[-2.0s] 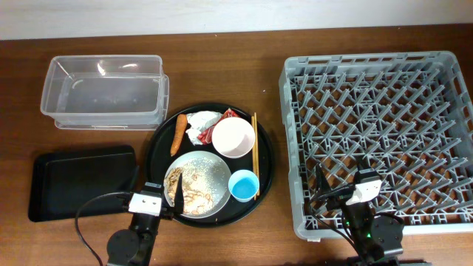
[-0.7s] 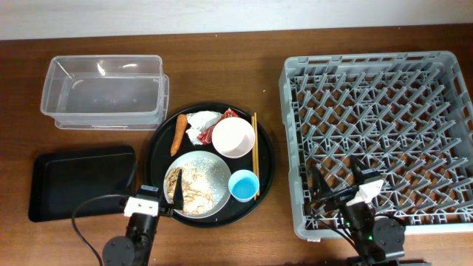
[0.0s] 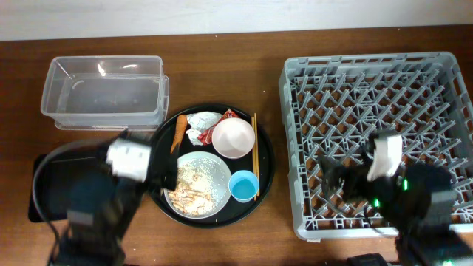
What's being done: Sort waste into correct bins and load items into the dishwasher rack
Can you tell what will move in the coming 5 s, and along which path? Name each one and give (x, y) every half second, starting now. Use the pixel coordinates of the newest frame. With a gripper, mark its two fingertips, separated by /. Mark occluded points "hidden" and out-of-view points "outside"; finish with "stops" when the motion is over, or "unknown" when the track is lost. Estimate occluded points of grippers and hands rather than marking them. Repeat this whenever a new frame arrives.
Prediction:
blue cup: (243, 185) (243, 185) (243, 185) (242, 180) (237, 166) (233, 147) (230, 129) (238, 133) (241, 131) (243, 127) (241, 125)
robot's left gripper: (132, 129)/(178, 142) (201, 133)/(231, 151) (218, 172)/(232, 177) (229, 175)/(229, 175) (216, 139)/(216, 139) (218, 127)/(218, 127) (216, 125)/(216, 125) (221, 127)/(221, 127) (223, 126)/(223, 126) stops
robot's right gripper: (318, 153)/(355, 147) (299, 139)/(332, 137) (298, 145)/(330, 148) (297, 147)/(330, 150) (295, 149)/(327, 152) (260, 143)/(272, 128) (245, 145)/(250, 132) (243, 145)/(251, 127) (242, 148)/(251, 129) (241, 147)/(249, 123) (256, 137)/(262, 113)

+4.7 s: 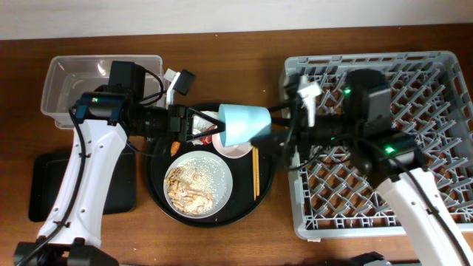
blue cup: (244, 125) (239, 125) (279, 133) (355, 154) (373, 186) (373, 185) (373, 185) hidden hidden (373, 185) (373, 185)
pink bowl: (234, 137) (234, 137) (234, 137) (234, 137) (234, 137) (234, 137) (233, 138) (238, 137) (292, 115) (407, 101) (396, 101)
wooden chopstick: (253, 158) (253, 158) (253, 158) (253, 158) (253, 158) (253, 158) (253, 158) (253, 158) (247, 159) (230, 160) (230, 160)
robot's left gripper: (224, 126)/(224, 126) (225, 126)/(225, 126) (217, 126)/(228, 129) (211, 125)/(227, 130) (211, 125)/(226, 130) (178, 120)/(209, 120) (112, 122)/(159, 120) stops
robot's right gripper: (252, 138)/(261, 115) (253, 138)/(257, 119) (269, 131)/(277, 121) (367, 166)/(383, 176) (365, 167)/(393, 183) (297, 148)/(317, 145) (251, 136)/(265, 137) (254, 144)/(254, 144) (328, 111)/(328, 111) (419, 107)/(419, 107) (404, 104)/(404, 104)

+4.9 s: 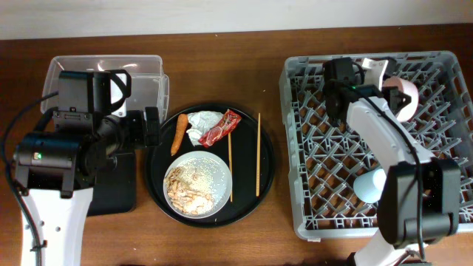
pink bowl: (399, 99) (382, 107) (366, 115) stops
wooden chopstick: (259, 154) (259, 154) (259, 154) (259, 154) (256, 155) (280, 146) (305, 137) (305, 148) stops
wooden chopstick: (230, 160) (230, 160) (230, 160) (230, 160) (230, 160) (230, 160) (230, 160) (231, 160) (234, 160) (244, 158) (253, 156)
robot's right gripper: (406, 102)/(406, 102) (355, 113)/(372, 105) (266, 121)/(285, 117) (253, 157)/(263, 157) (255, 160)/(256, 160) (276, 125)/(276, 125) (294, 133)/(312, 132) (232, 147)/(241, 145) (232, 153)/(238, 152) (233, 155)/(239, 154) (253, 145)/(253, 145)

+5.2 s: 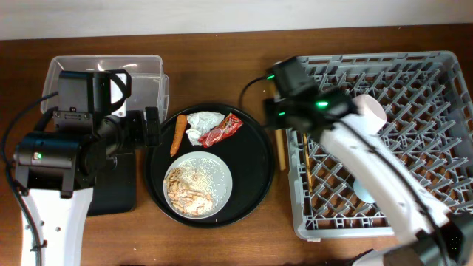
wooden chopstick: (279, 126) (300, 140) (302, 143) stops
robot's left gripper: (109, 124)/(157, 121) (109, 124)/(157, 121) (109, 124)/(157, 121) (109, 124)/(157, 121) (109, 123)/(157, 121) (110, 124)/(157, 121) (110, 124)/(157, 121) (164, 101)/(195, 101) (199, 116)/(217, 119) (207, 111)/(207, 111) (135, 65)/(140, 64)
robot's right gripper: (278, 112)/(279, 112) (295, 120)/(317, 120) (292, 123)/(332, 117) (324, 143)/(371, 126) (316, 170)/(354, 157) (309, 171)/(345, 158) stops

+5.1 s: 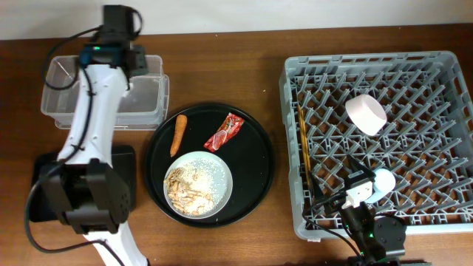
red wrapper: (224, 132) (224, 132) (224, 132) (212, 115) (176, 102) (152, 96) hidden hidden (152, 96) stops
carrot: (178, 134) (178, 134) hidden (178, 134) (178, 134) (178, 134) (172, 135) (157, 136) (141, 137) (108, 183) (116, 191)
robot's left gripper: (116, 65)/(135, 63) (191, 100)/(210, 104) (211, 132)/(228, 140) (212, 132)/(212, 132) (136, 83)/(138, 83) (156, 102)/(177, 100) (174, 126)/(194, 128) (180, 133)/(183, 133) (136, 129)/(142, 127) (103, 186)/(109, 176) (143, 155)/(164, 145)

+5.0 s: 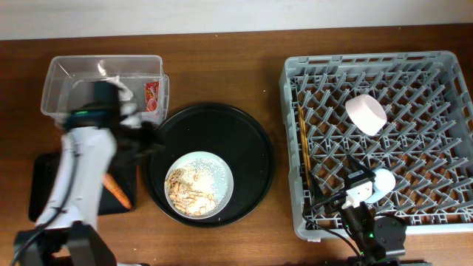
grey plate: (199, 185) (199, 185) (199, 186) (187, 169) (153, 155) (119, 151) (108, 152) (98, 154) (90, 154) (92, 155) (99, 155)
rice and food scraps: (191, 191) (191, 191) (192, 191) (180, 174) (150, 163) (117, 169) (106, 179) (97, 186) (92, 188) stops
robot's left gripper: (143, 155)/(164, 145) (219, 183)/(236, 190) (228, 202)/(233, 204) (217, 191)/(217, 191) (184, 152)/(184, 152) (146, 140)/(146, 140) (128, 140)/(128, 140) (106, 137)/(106, 137) (91, 142)/(91, 142) (93, 143)/(93, 143) (98, 142)/(98, 142)

